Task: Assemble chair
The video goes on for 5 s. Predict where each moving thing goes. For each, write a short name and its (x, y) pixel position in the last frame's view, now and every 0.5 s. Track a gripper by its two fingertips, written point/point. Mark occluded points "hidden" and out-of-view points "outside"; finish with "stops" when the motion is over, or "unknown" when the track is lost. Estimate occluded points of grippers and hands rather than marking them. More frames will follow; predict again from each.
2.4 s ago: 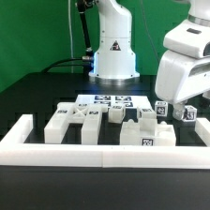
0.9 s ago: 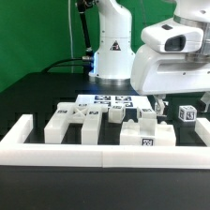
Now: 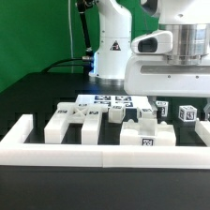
white chair seat: (148, 135) (148, 135) (148, 135) (148, 135) (149, 135) (155, 136) (174, 138) (187, 140) stops
gripper: (162, 118)/(198, 120) (156, 125)/(191, 125) (155, 132)/(190, 132) (166, 133)/(179, 133) (172, 133)/(173, 133) (174, 133)/(176, 133) (201, 134)/(203, 134) (208, 136)/outside (198, 135)/outside (180, 118)/outside (156, 111)/(188, 110)

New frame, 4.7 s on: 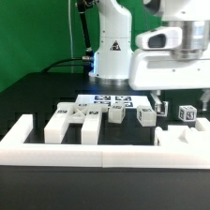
white chair leg: (146, 116) (146, 116) (146, 116) (146, 116) (146, 116) (146, 116) (146, 116) (149, 110) (152, 105) (156, 104) (160, 106)
gripper: (167, 112)/(200, 110) (156, 112)/(188, 111) (140, 112)/(170, 111) (138, 110)/(168, 109) (136, 111)/(165, 110) (134, 113)/(163, 111) (138, 117)/(159, 116) (142, 117)/(155, 117) (145, 111)/(158, 110) (148, 107)/(162, 106) (157, 96)/(172, 96)

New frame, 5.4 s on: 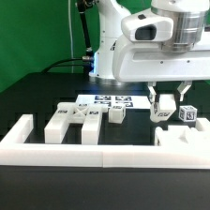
white chair leg: (163, 108) (166, 103) (172, 100) (190, 103) (199, 106) (205, 110) (208, 115) (208, 121) (208, 122) (208, 123) (208, 124)
gripper: (158, 101)/(173, 100) (161, 81)/(178, 80) (165, 82)/(181, 81) (182, 85)/(198, 85) (194, 87)/outside (199, 89)/outside (204, 96)/outside (207, 101)/outside (205, 105)/outside (204, 104)/outside (197, 105)/outside

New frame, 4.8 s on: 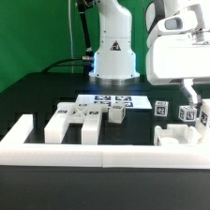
gripper: (202, 105)/outside (193, 105)/outside (193, 95)/outside (191, 97)/outside (189, 105)/outside (190, 106)/outside (192, 111)/outside (202, 111)/outside (202, 110)/outside (203, 107)/outside (204, 107)/outside

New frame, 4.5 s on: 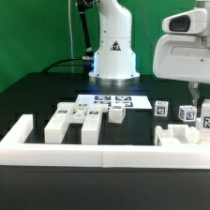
gripper: (203, 107)/outside (204, 107)/outside (208, 107)/outside (202, 105)/outside (197, 107)/outside (195, 110)/outside (196, 112)/outside (204, 111)/outside (203, 110)/outside (203, 109)/outside (205, 109)/outside

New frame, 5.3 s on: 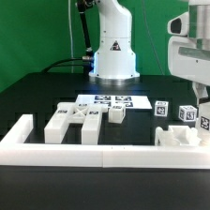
gripper: (206, 108)/outside (198, 106)/outside (197, 109)/outside (196, 112)/outside (202, 112)/outside (205, 110)/outside (203, 110)/outside (205, 109)/outside (203, 107)/outside (199, 107)/outside (196, 110)/outside

